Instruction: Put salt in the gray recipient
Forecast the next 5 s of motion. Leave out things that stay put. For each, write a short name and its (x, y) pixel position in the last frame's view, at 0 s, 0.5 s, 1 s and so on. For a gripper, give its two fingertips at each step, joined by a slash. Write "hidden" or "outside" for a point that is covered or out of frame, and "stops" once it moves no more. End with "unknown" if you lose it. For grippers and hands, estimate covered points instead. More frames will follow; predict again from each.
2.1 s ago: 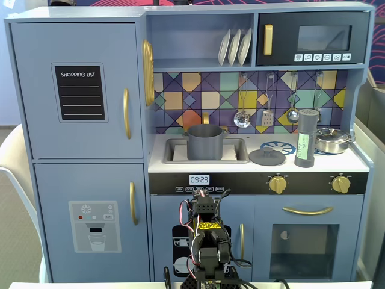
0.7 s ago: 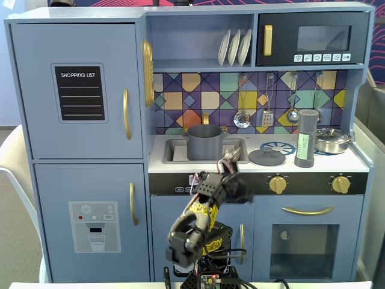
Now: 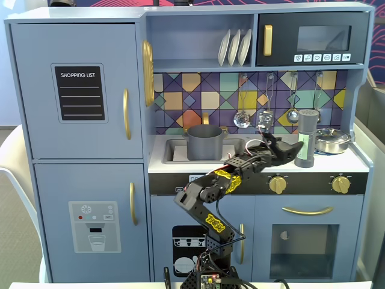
gray salt shaker with green label: (306, 138) (306, 138) (306, 138) (308, 134) (266, 104) (215, 103) (186, 100) (188, 104) (194, 112) (207, 108) (221, 102)
black robot gripper: (281, 138)/(303, 143) (293, 139)/(315, 140) (301, 135)/(325, 136) (302, 134)/(321, 136) (259, 98)/(275, 109) (213, 91)/(216, 109) (190, 90)/(184, 107) (194, 96)/(183, 111) (200, 104)/(189, 118) (210, 100)/(205, 115) (221, 92)/(223, 109)

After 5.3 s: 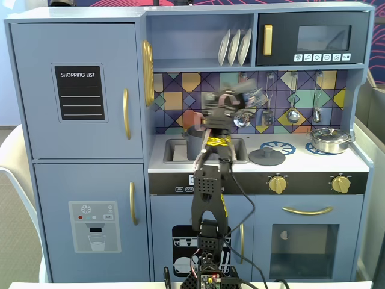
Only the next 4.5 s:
gray salt shaker with green label: (230, 98) (291, 101) (297, 123) (304, 138) stops
black robot gripper: (227, 88)/(235, 105) (286, 99)/(304, 101) (291, 122)/(310, 123) (298, 136)/(316, 138) (300, 134)/(320, 136) (299, 134)/(321, 136) (292, 139)/(313, 142) (257, 161)/(270, 163) (221, 183)/(228, 183) (205, 197)/(209, 197)

